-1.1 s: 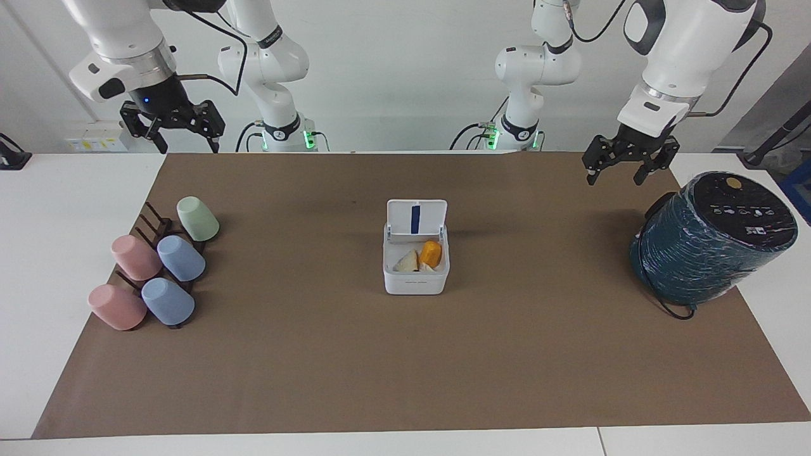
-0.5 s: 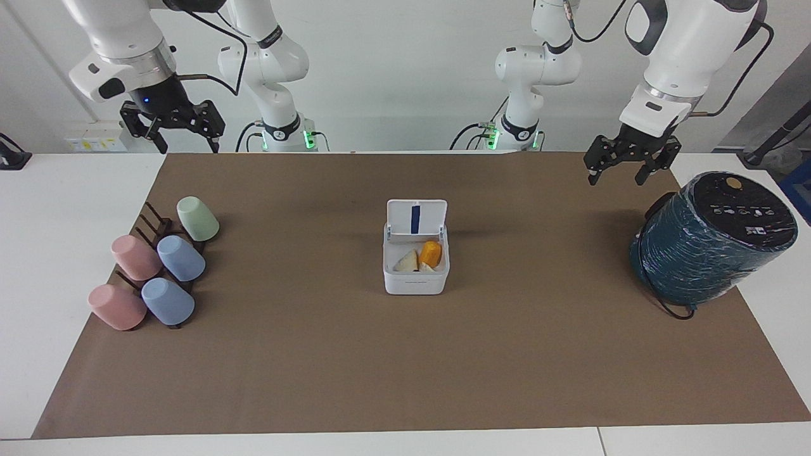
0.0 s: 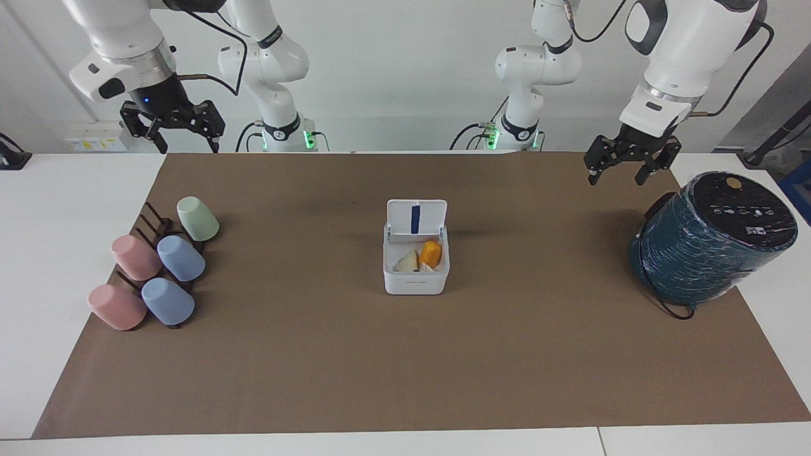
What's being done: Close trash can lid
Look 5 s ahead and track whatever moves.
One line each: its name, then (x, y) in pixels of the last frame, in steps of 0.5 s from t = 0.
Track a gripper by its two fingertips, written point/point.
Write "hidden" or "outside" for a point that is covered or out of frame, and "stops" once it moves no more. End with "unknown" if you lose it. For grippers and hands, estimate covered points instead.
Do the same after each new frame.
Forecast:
white trash can lid: (416, 217) (416, 217) (416, 217) (416, 217) (416, 217) (416, 217) (416, 217) (416, 217) (416, 218) (416, 224) (416, 233)
robot's left gripper: (594, 182)/(638, 181) (595, 182)/(639, 181) (592, 182)/(636, 182) (591, 182)/(635, 182) (568, 181)/(612, 181) (505, 174)/(546, 174) (452, 176)/(460, 176) (436, 196)/(437, 196) (432, 203)/(432, 203) (424, 221)/(425, 221) (426, 236)/(427, 236)

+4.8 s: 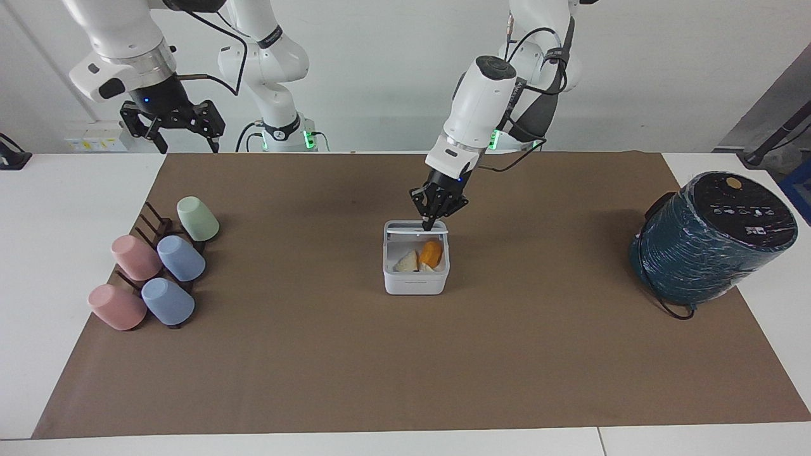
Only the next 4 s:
white trash can lid: (416, 228) (416, 238) (416, 246) stops
robot's left gripper: (425, 229)/(426, 229) (424, 246)/(425, 246) (422, 263)/(423, 263) (422, 265)/(422, 265) (421, 267)/(422, 267) (421, 259)/(422, 259) (472, 234)/(473, 234) (577, 188)/(578, 188) (601, 176)/(612, 175)

